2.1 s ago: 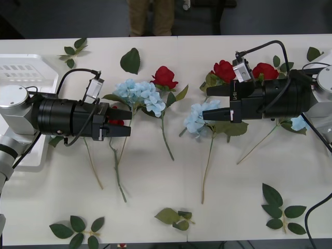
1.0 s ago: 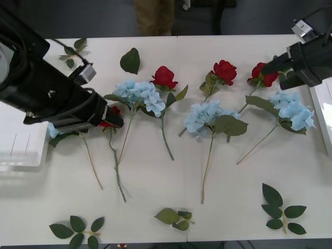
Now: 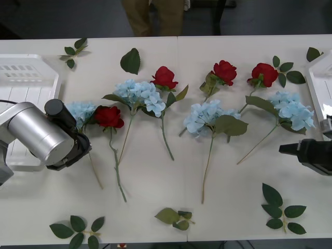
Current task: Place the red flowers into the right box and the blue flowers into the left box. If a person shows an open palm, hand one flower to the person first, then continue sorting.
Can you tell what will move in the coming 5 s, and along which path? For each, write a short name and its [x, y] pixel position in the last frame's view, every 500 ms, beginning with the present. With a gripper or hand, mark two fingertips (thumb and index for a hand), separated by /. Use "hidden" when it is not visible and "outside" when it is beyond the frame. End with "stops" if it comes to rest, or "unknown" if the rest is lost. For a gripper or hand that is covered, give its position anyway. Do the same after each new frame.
blue hydrangea: [77, 131] [77, 131] [77, 131] [77, 132] [75, 136] [61, 101] [39, 91] [15, 90] [3, 92] [6, 98] [9, 103]
blue hydrangea: [282, 119] [282, 119] [279, 118] [284, 107] [305, 80] [317, 36] [271, 29] [212, 32] [188, 31] [217, 24] [236, 15]
robot's left gripper: [89, 148]/[62, 164] [96, 140]/[71, 156] [95, 141]/[71, 156] [88, 144]/[80, 149] [85, 148]/[84, 148] [67, 118]/[67, 118] outside outside outside [16, 84]/outside [41, 79]/[12, 89]
robot's right gripper: [280, 149]/[301, 161] [261, 126]/[283, 140] [247, 124]/[267, 136] [255, 130]/[256, 131] [293, 107]/[293, 107] [325, 71]/[325, 72] [268, 34]/[268, 35] [190, 47]/[190, 47] [156, 55]/[156, 55] [176, 58]/[176, 59] [227, 44]/[227, 44]

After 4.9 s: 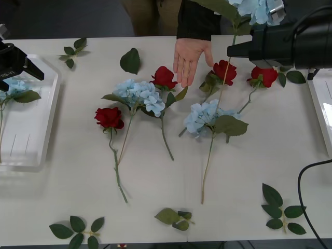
blue hydrangea: [240, 18] [220, 3] [194, 0] [193, 0] [192, 0] [192, 0] [191, 0] hidden hidden hidden hidden
hand on the right: [212, 66]/[189, 85] [213, 66]/[190, 85] [214, 65]/[191, 84] [221, 62]/[209, 78] [214, 50]/[205, 61] [205, 37]/[195, 41] [197, 26]/[187, 25] outside outside outside outside
robot's left gripper: [40, 78]/[9, 88] [41, 83]/[13, 92] [40, 83]/[11, 91] [39, 83]/[10, 91] [39, 83]/[10, 90] [38, 83]/[9, 90] [38, 83]/[9, 90] [38, 83]/[9, 90] [47, 86]/[18, 92] [86, 119]/[60, 121] [112, 137]/[84, 135]
robot's right gripper: [228, 50]/[228, 50] [216, 14]/[217, 14] outside outside outside outside outside [195, 50]/[224, 46] [251, 100]/[273, 109] [243, 80]/[259, 92] [249, 94]/[250, 94]

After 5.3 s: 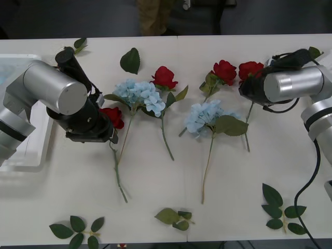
red rose: [251, 93] [322, 52] hidden hidden [331, 102] hidden [331, 102] stops
red rose: [112, 139] [112, 139] [112, 139] [112, 139] [110, 140] [107, 141] [84, 109] [117, 69] [191, 49] [238, 67] [240, 71]
robot's left gripper: [115, 140]/[87, 140] [110, 156]/[83, 156] [119, 153]/[92, 156] [120, 150]/[93, 152] [114, 142]/[102, 144] [109, 142]/[108, 142] [83, 113]/[82, 113] [108, 38]/[108, 38] [202, 65]/[202, 65] [242, 75]/[241, 75] [243, 80]/[243, 79]
robot's right gripper: [248, 93]/[248, 94] [329, 62]/[329, 62] outside outside outside [306, 83]/[331, 90] [265, 143]/[284, 148] [243, 145]/[261, 150] [277, 109]/[282, 118] [255, 111]/[256, 103] [260, 133]/[254, 118]

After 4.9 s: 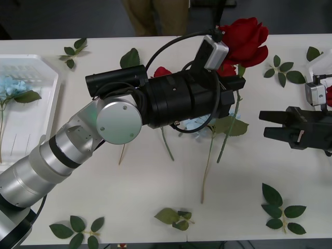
red rose: [240, 71] [240, 71] [237, 70] [245, 68] [261, 59] [304, 48] [314, 39] [289, 30] [256, 21] [210, 8] [206, 3]
hand on the left: outside outside outside outside outside [176, 19]/[204, 22] [175, 36]/[201, 42] [172, 63]/[195, 75] [168, 84]/[187, 100] [156, 78]/[174, 95] [155, 73]/[168, 88]
robot's left gripper: [243, 80]/[243, 79] [244, 80]/[244, 80] [245, 80]/[245, 80] [246, 83]/[238, 76] [209, 93]/[191, 85] [156, 110]/[137, 104] [129, 120]/[104, 113] [141, 128]/[114, 122] [140, 126]/[113, 121] [139, 128]/[113, 122] [141, 129]/[115, 122]
robot's right gripper: [265, 129]/[260, 115] [237, 139]/[230, 125] [209, 117]/[208, 113] [208, 114]/[208, 114] [215, 113]/[215, 113] [299, 93]/[299, 93] outside [297, 71]/[298, 71] [233, 39]/[233, 40] [203, 6]/[204, 6] outside

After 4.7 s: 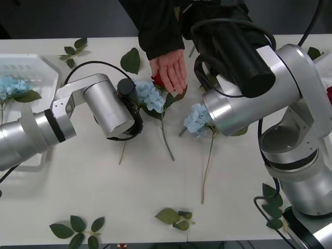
blue hydrangea: [135, 107] [135, 107] [135, 107] [135, 107] [135, 107] [135, 107] [135, 107] [135, 107] [133, 108] [123, 112] [35, 84]
red rose: [167, 100] [167, 100] [167, 100] [167, 100] [167, 100] [167, 100] [167, 100] [167, 100] [167, 100] [164, 102] [160, 104]
hand on the left: [154, 76]/[172, 92] [156, 72]/[166, 85] outside outside outside outside outside outside outside outside outside
robot's left gripper: [140, 129]/[114, 122] [141, 129]/[115, 122] [141, 128]/[115, 122] [141, 128]/[115, 121] [141, 128]/[115, 121] [141, 128]/[115, 121] [141, 128]/[116, 121] [143, 131]/[118, 125] [144, 129]/[132, 126] [127, 131]/[127, 131] [24, 107]/[24, 107]
robot's right gripper: outside outside outside outside outside outside [199, 33]/[230, 32] [255, 99]/[277, 104] [258, 127]/[279, 128] [247, 146]/[269, 143] [209, 154]/[233, 148]

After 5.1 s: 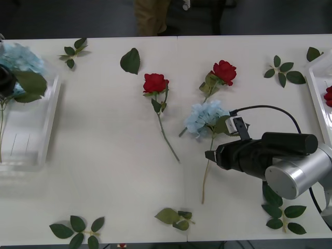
blue hydrangea: [13, 77] hidden [0, 88] stops
blue hydrangea: [213, 131] [213, 131] [212, 123] [204, 84] [196, 45] [189, 13] [186, 13] [184, 13] [184, 12] [175, 13] [117, 51]
robot's left gripper: [1, 97]/[0, 97] outside outside outside [48, 102]/[16, 103] [135, 88]/[127, 79] [168, 84]/[160, 72] [186, 82]/[179, 75] [183, 76]/[183, 76] [176, 76]/[176, 76] [98, 104]/[98, 104]
robot's right gripper: [207, 153]/[231, 147] [197, 142]/[219, 137] [209, 140]/[211, 140] [208, 138]/[208, 138] [214, 69]/[214, 69] [176, 18]/[176, 19] [175, 17]/[175, 17] [175, 16]/[175, 16] [173, 13]/[177, 19] [181, 20]/[191, 37] [263, 68]/[275, 79]

